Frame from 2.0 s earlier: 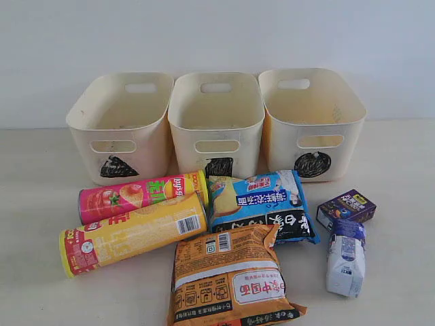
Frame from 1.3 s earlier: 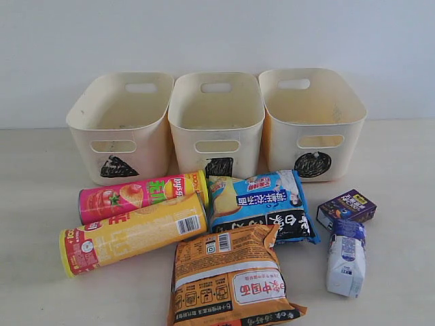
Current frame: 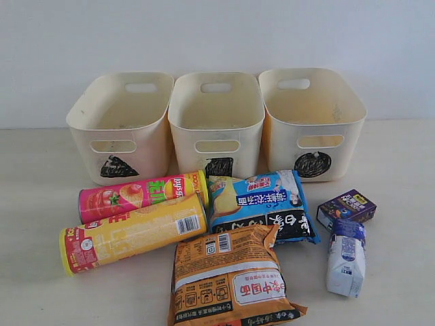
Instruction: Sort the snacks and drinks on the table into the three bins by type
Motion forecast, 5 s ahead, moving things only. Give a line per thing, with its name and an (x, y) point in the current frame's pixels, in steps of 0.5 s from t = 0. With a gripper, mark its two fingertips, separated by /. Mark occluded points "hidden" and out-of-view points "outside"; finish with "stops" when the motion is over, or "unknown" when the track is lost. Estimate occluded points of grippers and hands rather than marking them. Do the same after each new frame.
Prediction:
white and blue milk carton: (347, 257) (347, 257) (347, 257) (347, 257) (349, 251) (333, 189) (284, 99) (242, 87) (222, 109) (214, 121) (207, 133)
robot's right gripper: outside outside (364, 211)/(415, 213) (314, 246)/(365, 245) (325, 261)/(355, 259) (325, 213)/(354, 209) (264, 92)/(289, 92) (209, 86)/(230, 84) (201, 99)/(234, 96) (229, 60)/(241, 55) (321, 122)/(321, 122)

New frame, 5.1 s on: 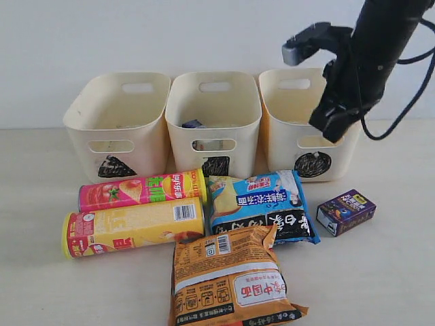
purple juice box: (346, 213) (346, 213) (346, 213) (346, 213) (355, 197) (358, 162) (312, 95) (259, 65) (233, 77) (227, 99) (222, 119)
robot's right gripper: (327, 138)/(327, 138) (351, 213)/(351, 213) (343, 221)/(339, 186) (344, 232)/(329, 197) (354, 238)/(343, 214) (370, 182)/(364, 156) (290, 92)/(308, 75) (240, 68)/(262, 56) (213, 77)/(233, 66) (210, 94)/(239, 79) (206, 70)/(231, 56)

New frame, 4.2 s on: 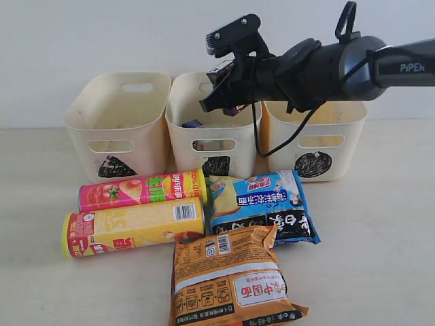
purple juice box: (230, 88) (225, 107) (220, 127) (214, 147) stops
orange noodle packet: (230, 280) (230, 280) (230, 280) (230, 280) (230, 280) (230, 280) (230, 280) (225, 282) (221, 285) (221, 285) (222, 258)
robot's right gripper: (214, 90)/(234, 79) (209, 93)/(243, 75) (210, 70)/(212, 69) (287, 157)/(287, 157) (290, 240)/(290, 240) (289, 274)/(311, 273) (266, 275)/(296, 283) (245, 272)/(274, 282) (233, 281)/(254, 286) (234, 283)/(249, 286) (233, 241)/(243, 241)

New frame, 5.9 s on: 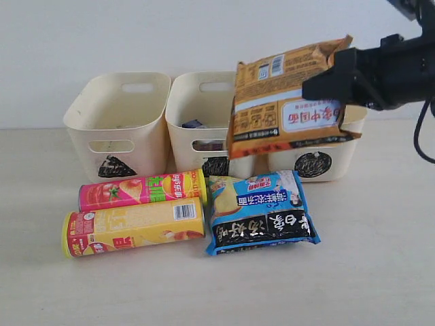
orange noodle packet: (289, 98) (306, 95) (322, 92) (328, 97) (325, 108) stops
robot's right gripper: (303, 88)/(315, 92) (376, 39)/(393, 42) (335, 67)/(349, 70) (318, 72)/(349, 79) (327, 56)/(335, 57) (331, 120)/(331, 120) (337, 187)/(337, 187) (321, 190)/(336, 196) (301, 201)/(321, 216) (297, 200)/(318, 215) (259, 202)/(279, 213)

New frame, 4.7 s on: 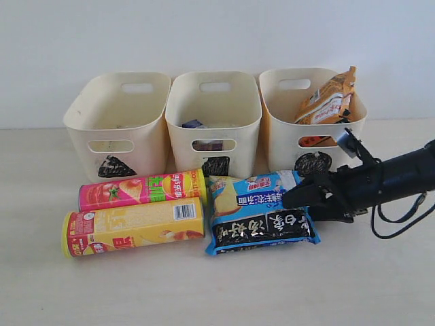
blue noodle packet: (260, 211) (260, 211) (266, 205) (267, 183) (289, 105) (356, 42) (341, 69) (296, 111) stops
robot's right gripper: (282, 202)/(302, 215) (255, 202)/(275, 212) (266, 205)/(271, 207) (268, 179)/(270, 179) (289, 103)/(292, 103) (355, 41)/(360, 41) (340, 69)/(345, 69) (321, 62)/(356, 66) (342, 73)/(342, 73) (379, 78)/(379, 78) (408, 93)/(408, 93)

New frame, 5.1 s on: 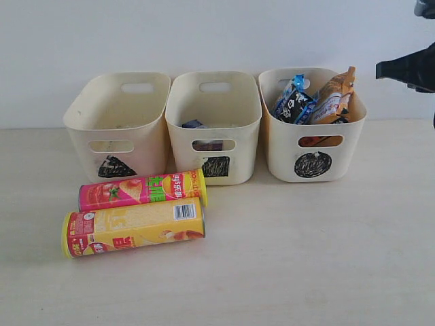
robot's right gripper: (411, 83)/(411, 83) (429, 69)/(429, 69) outside outside outside outside outside outside stops

